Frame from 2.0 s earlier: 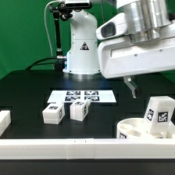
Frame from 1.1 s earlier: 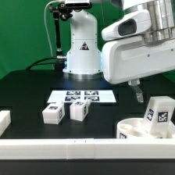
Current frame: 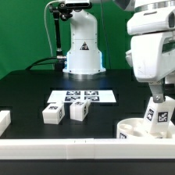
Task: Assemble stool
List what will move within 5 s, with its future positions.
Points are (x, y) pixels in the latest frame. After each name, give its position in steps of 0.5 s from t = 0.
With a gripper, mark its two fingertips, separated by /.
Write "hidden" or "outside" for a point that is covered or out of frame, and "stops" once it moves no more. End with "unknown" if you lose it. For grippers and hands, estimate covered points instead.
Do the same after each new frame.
white tagged stool leg: (159, 116) (159, 116) (159, 116) (158, 115) (157, 114) (156, 114) (157, 114) (158, 115) (158, 115) (156, 115) (155, 115)
round white stool seat: (142, 133) (142, 133) (142, 133) (142, 133) (140, 132) (139, 130) (139, 130) (140, 130) (141, 132) stops
gripper: (160, 101)/(168, 93) (167, 105)/(162, 98) (168, 109)/(150, 102) (163, 108)/(152, 104) (161, 108)/(153, 104) (156, 108)/(155, 104) (151, 108)/(160, 104) (151, 108)/(163, 105) (151, 108)/(168, 106) (148, 107)/(166, 107) (148, 106)/(163, 108)

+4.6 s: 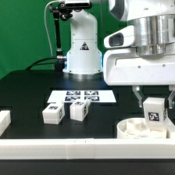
gripper: (148, 107)/(165, 107) (148, 106)/(163, 108) (150, 106)/(162, 109) (147, 97)/(171, 100) (145, 97)/outside (147, 98)/outside (145, 99)/outside (154, 101)/(173, 94) (157, 103)/(166, 95) (163, 109)/(158, 100) (164, 110)/(148, 101)

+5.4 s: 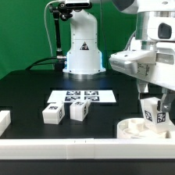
white tagged stool leg: (156, 116) (155, 116) (153, 117) (153, 117) (154, 118) (154, 118) (154, 118) (156, 117) (158, 117) (162, 115) (162, 114)
gripper: (162, 110)/(144, 102) (156, 109)/(147, 104) (150, 109)/(148, 104) (146, 108)/(152, 104) (144, 107)/(156, 104) (144, 106)/(160, 105) (145, 105)/(162, 105) (150, 104)/(167, 106) (157, 103)/(170, 106) (164, 102)/(173, 106) (167, 101)/(172, 106)

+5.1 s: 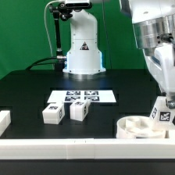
gripper: (168, 101)/(172, 106) (169, 101)/(172, 107) (136, 83)/(147, 88) (135, 83)/(147, 89) (109, 90)/(127, 94) (94, 92)/(113, 95) (89, 98)/(116, 100) (82, 100)/(112, 100) (61, 103)/(87, 105) (59, 102)/(84, 104) (59, 100)/(83, 103)

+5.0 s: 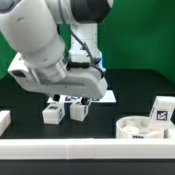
white tagged stool leg: (80, 110) (80, 110) (80, 110) (80, 110) (80, 110) (80, 110) (82, 110) (83, 106) (85, 92) (86, 96) (88, 99)
white tagged stool leg: (54, 113) (54, 113) (54, 113) (54, 113) (54, 113) (49, 112) stops
gripper: (59, 100)/(83, 103) (62, 100)/(87, 102) (65, 101)/(90, 102) (68, 103)/(93, 104) (69, 108)/(94, 109) (68, 110)/(92, 112) (70, 111)/(89, 112) (73, 111)/(86, 112) (78, 88)/(91, 87) (77, 91)/(91, 91) (80, 95)/(94, 94)

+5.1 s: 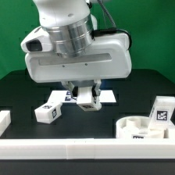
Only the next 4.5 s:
white tagged stool leg: (89, 100) (94, 102) (101, 101) (119, 96) (124, 95) (133, 98) (135, 101) (136, 104) (132, 106) (133, 107)
gripper: (78, 96)/(93, 95) (79, 98)/(95, 97) (92, 88)/(110, 88) (112, 81)/(130, 81) (115, 79)/(133, 79) (126, 83)/(144, 84) (125, 85)/(142, 85) (129, 89)/(145, 90) (124, 91)/(140, 92) (126, 91)/(142, 92)

